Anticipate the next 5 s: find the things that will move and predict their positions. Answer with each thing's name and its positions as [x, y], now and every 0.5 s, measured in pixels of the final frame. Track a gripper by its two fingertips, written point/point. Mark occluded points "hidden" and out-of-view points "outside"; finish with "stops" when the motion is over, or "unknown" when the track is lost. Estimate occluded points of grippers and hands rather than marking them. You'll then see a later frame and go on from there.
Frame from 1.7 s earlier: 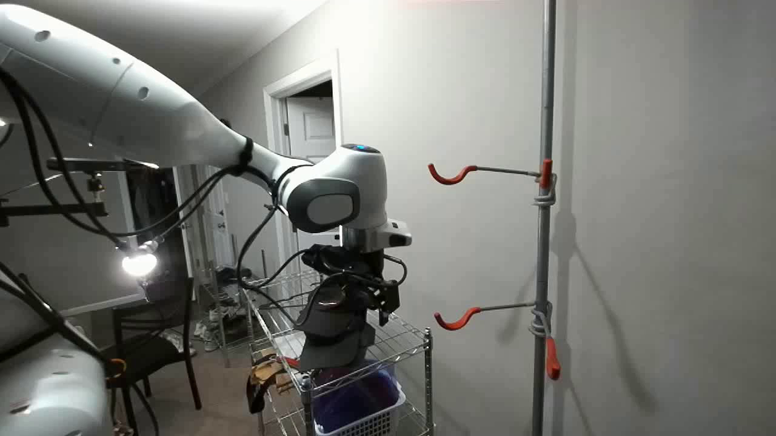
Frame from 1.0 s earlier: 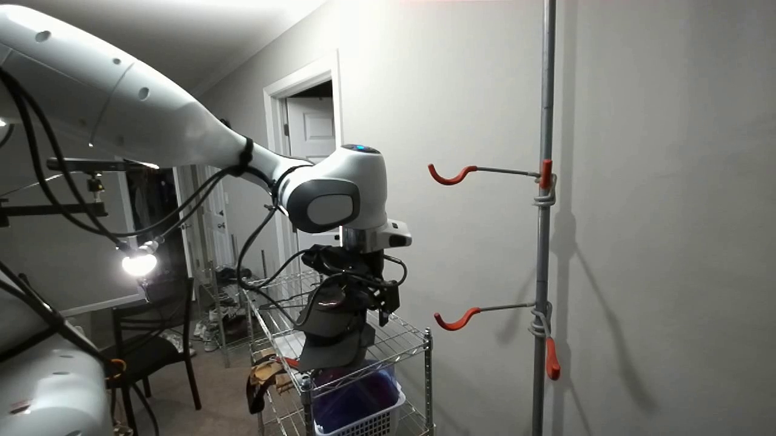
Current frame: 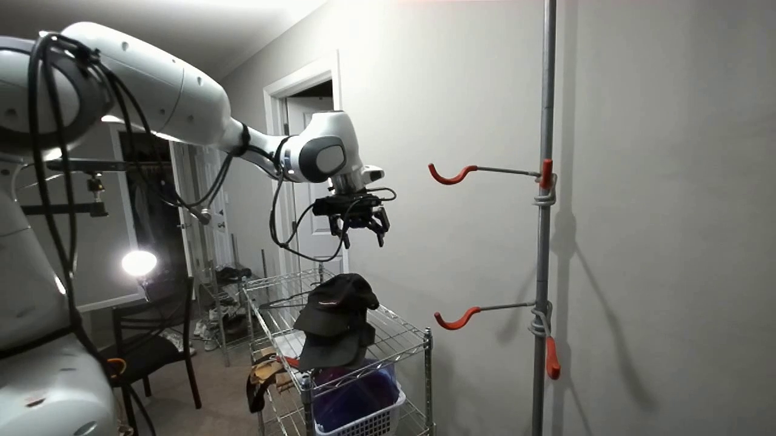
black cap with red and white lettering: [336, 304] [336, 304] [336, 304] [336, 305] [336, 306] [338, 303] [347, 290] [365, 271] [383, 252] [403, 283] [421, 331]
gripper: [380, 246]/[350, 248] [377, 241]/[348, 246] [362, 257]/[333, 260] [364, 284]/[335, 286] [358, 292]/[341, 293] [353, 293]/[351, 293] [358, 271]/[357, 271] [361, 227]/[360, 227] [380, 224]/[379, 224] [400, 250]/[399, 250] [418, 290]/[417, 290]

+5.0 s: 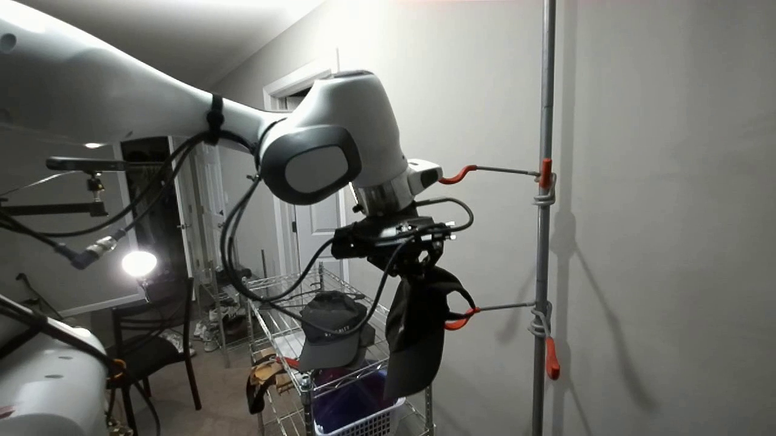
black cap with red and white lettering: [421, 331] [418, 321] [415, 311] [417, 303] [439, 303] [447, 312] [456, 322] [462, 340] [457, 352] [450, 362] [442, 360]
gripper: [418, 290]/[417, 290] [409, 271]/[407, 271] [416, 273]/[415, 274] [414, 269]/[413, 269] [436, 266]/[435, 267] [449, 291]/[448, 291] [457, 284]/[455, 284] [461, 303]/[461, 303] [466, 315]/[459, 316] [479, 311]/[453, 313] [486, 276]/[450, 283]

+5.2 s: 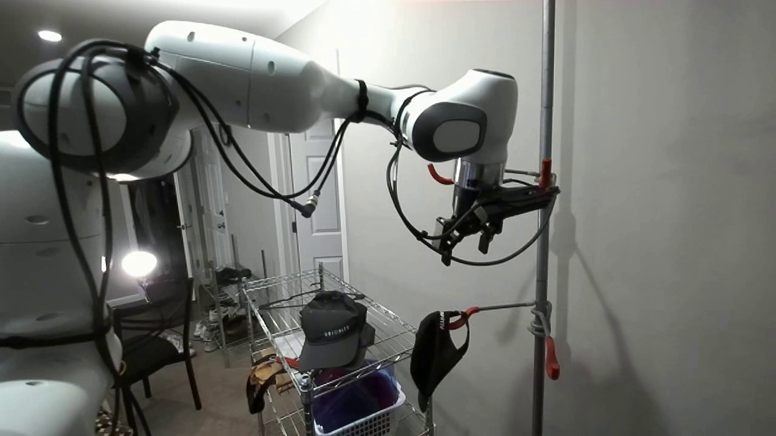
dark cap with white lettering: [333, 332] [333, 332] [333, 332] [333, 332] [333, 332] [333, 332] [333, 332] [333, 332] [333, 333] [332, 335] [342, 313]
gripper: [482, 254]/[447, 264] [454, 244]/[423, 260] [422, 253]/[394, 273] [390, 240]/[362, 257] [369, 243]/[338, 254] [354, 266]/[324, 271] [346, 289]/[317, 294] [353, 294]/[327, 301] [354, 300]/[334, 306] [349, 305]/[342, 307] [350, 300]/[350, 300]

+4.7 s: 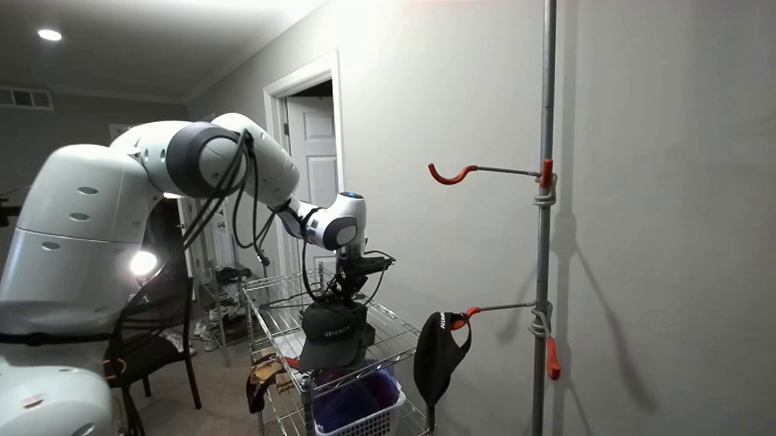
dark cap with white lettering: [332, 335] [350, 294] [368, 253] [373, 236] [380, 229] [412, 261] [476, 310] [512, 339] [532, 369] [541, 395] [554, 402]
gripper: [348, 305]/[347, 305] [355, 284]/[354, 284] [363, 222]/[362, 222] [366, 197]/[366, 198] [372, 181]/[371, 181] [411, 207]/[410, 207] [484, 253]/[483, 253] [514, 275]/[513, 275] [531, 312]/[530, 313] [545, 344]/[544, 344] [564, 350]/[563, 351]

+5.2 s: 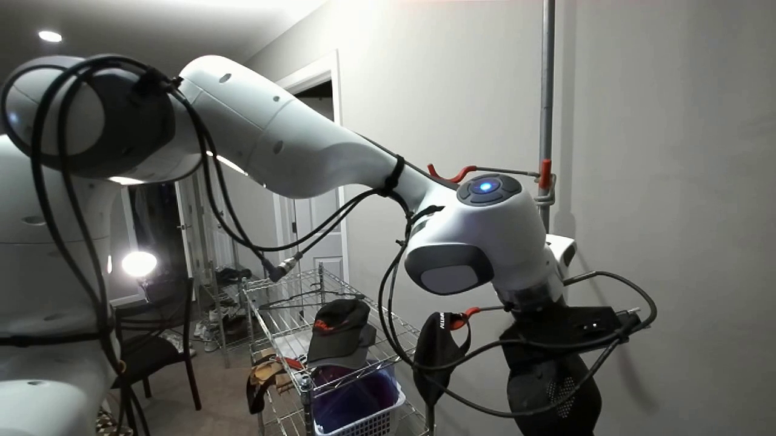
dark cap with white lettering: [555, 407] [556, 423] [554, 430] [559, 433] [550, 430] [554, 425] [549, 424] [556, 424] [552, 424] stops
gripper: [561, 359]/[560, 359] [562, 384]/[561, 384] [565, 399]/[564, 399] [581, 416]/[580, 416] [575, 401]/[555, 401] [565, 341]/[522, 347] [489, 277]/[447, 292] [413, 254]/[379, 270] [381, 258]/[351, 275] [364, 259]/[336, 275] [349, 273]/[321, 282]

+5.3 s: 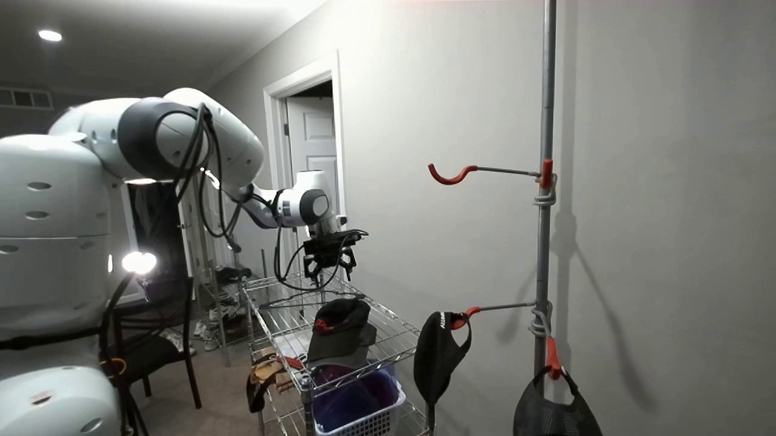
black cap with red logo: [342, 335] [342, 335] [342, 335] [342, 335] [344, 334] [348, 327] [356, 294] [357, 290] [354, 298] [348, 312] [343, 322]
gripper: [348, 281]/[320, 288] [345, 293]/[317, 299] [339, 308]/[312, 313] [334, 315]/[318, 317] [330, 316]/[328, 316] [344, 302]/[343, 303] [354, 264]/[353, 264] [355, 257]/[354, 257] [359, 263]/[358, 264] [343, 288]/[342, 288] [328, 300]/[327, 301]

